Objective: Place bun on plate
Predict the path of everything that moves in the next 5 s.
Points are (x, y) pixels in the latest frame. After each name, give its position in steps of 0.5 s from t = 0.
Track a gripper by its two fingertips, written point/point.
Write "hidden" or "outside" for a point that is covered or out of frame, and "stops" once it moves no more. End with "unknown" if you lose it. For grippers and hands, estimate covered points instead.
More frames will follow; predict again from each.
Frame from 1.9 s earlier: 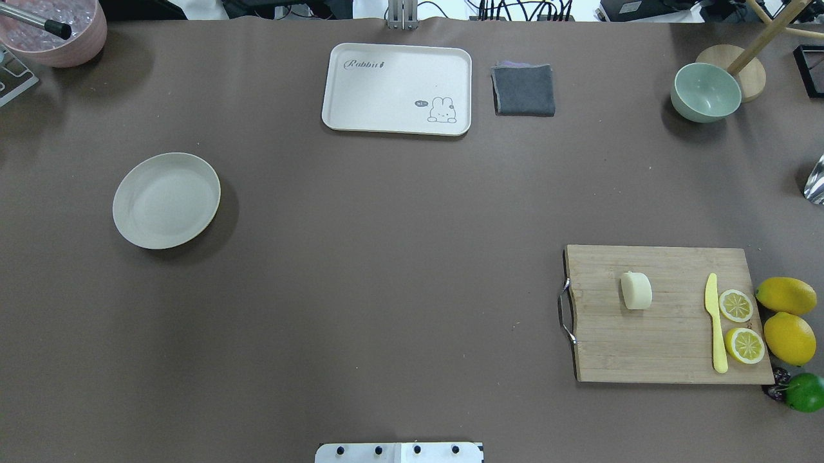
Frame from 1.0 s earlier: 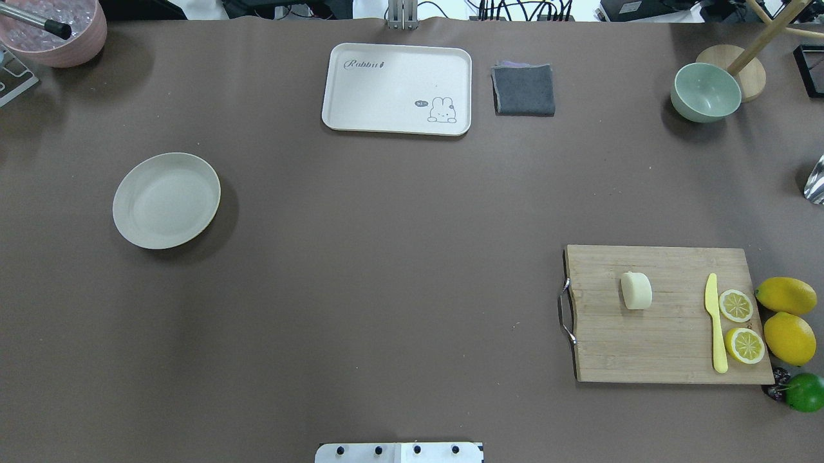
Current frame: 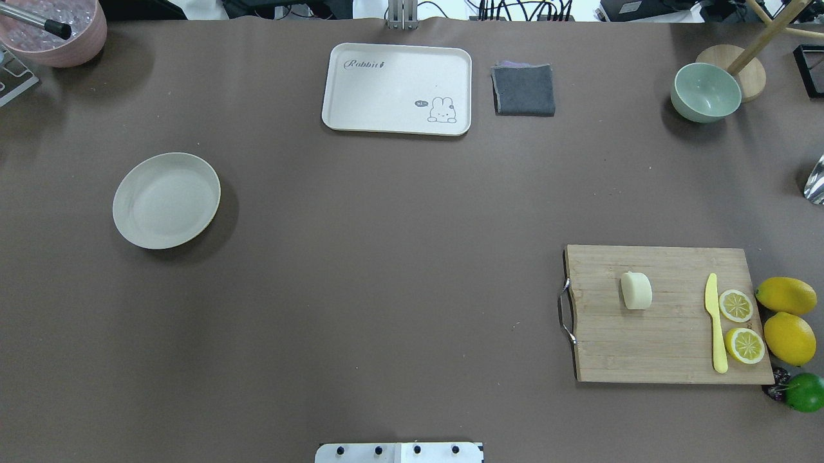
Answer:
round cream plate: (166, 201) (166, 201) (166, 201) (166, 201) (166, 201) (166, 201) (166, 201) (166, 201) (171, 188) (192, 161) (264, 151)
robot's left gripper: outside outside outside/(19, 43) (28, 71)/(76, 87) (63, 111)/(103, 127) (93, 139)/(127, 155) (118, 162)/(146, 178) (130, 175)/(147, 184) (141, 168)/(142, 169) (144, 136)/(146, 137) (214, 123)/(215, 123)

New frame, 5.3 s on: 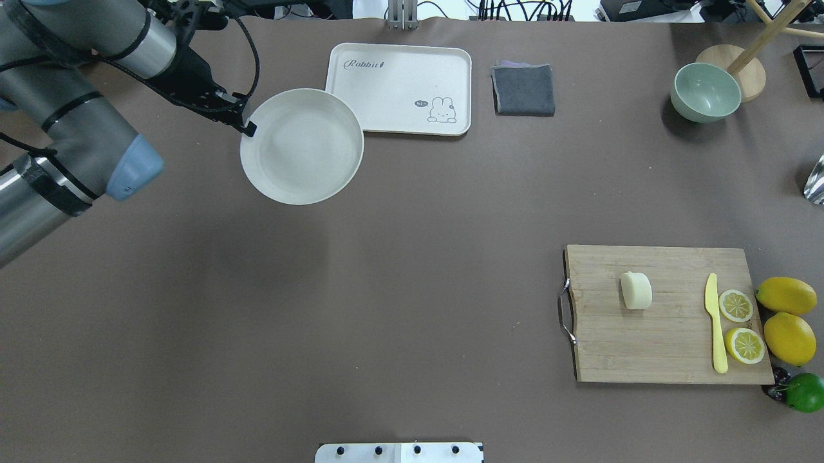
round cream plate: (303, 147) (357, 203) (384, 252) (389, 257) stops
robot's left gripper: (254, 134)/(256, 134) (313, 190)/(314, 191) (334, 233)/(336, 234) (314, 210)/(340, 219) (220, 120)/(262, 126) (138, 57)/(182, 64) (113, 43)/(158, 51) (103, 50)/(148, 57) (101, 53)/(146, 60) stops
robot's right gripper: (823, 97)/outside (809, 102)/outside (806, 100)/outside (793, 95)/outside (727, 110)/(774, 101) (686, 164)/(734, 158) (636, 243)/(681, 235) (601, 288)/(645, 281) (601, 291)/(644, 284) (607, 286)/(644, 280) (618, 283)/(640, 280)

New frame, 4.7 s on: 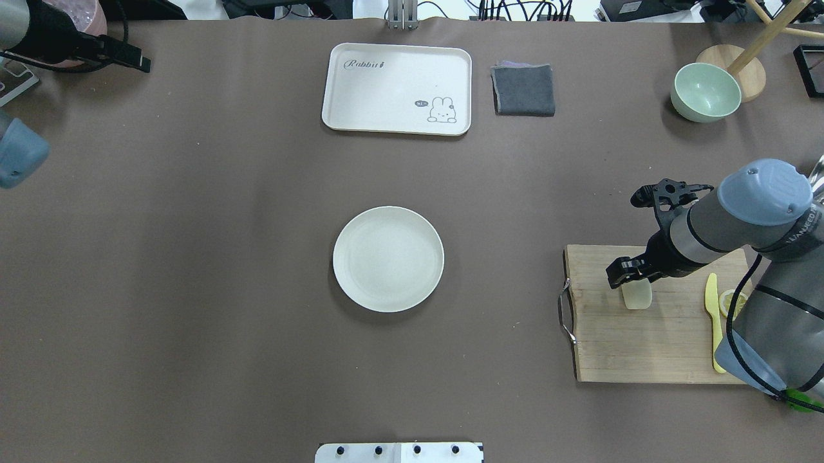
white bun: (636, 291) (634, 291) (620, 266) (547, 219) (487, 232) (429, 248) (397, 251) (391, 252) stops
robot's left gripper: (102, 59)/(147, 66) (103, 59)/(147, 66) (103, 59)/(148, 66) (104, 59)/(149, 67) (95, 73)/(139, 81) (106, 80)/(148, 88) (108, 83)/(150, 92) (106, 84)/(148, 93) (69, 64)/(114, 70) outside/(38, 37) outside
robot's right gripper: (609, 285)/(644, 279) (625, 282)/(633, 281) (614, 259)/(621, 258) (542, 209)/(547, 208) (465, 207)/(470, 206) (420, 235)/(425, 234) (390, 240)/(395, 238) (368, 240)/(405, 231) (391, 202)/(439, 193) (514, 134)/(558, 126) (648, 86)/(693, 78)

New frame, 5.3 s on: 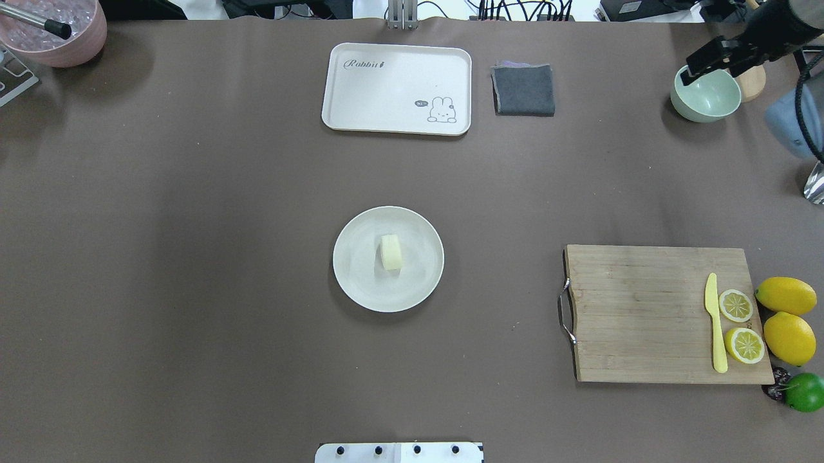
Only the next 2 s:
robot's right gripper: (711, 81)/(756, 72) (805, 80)/outside outside outside outside

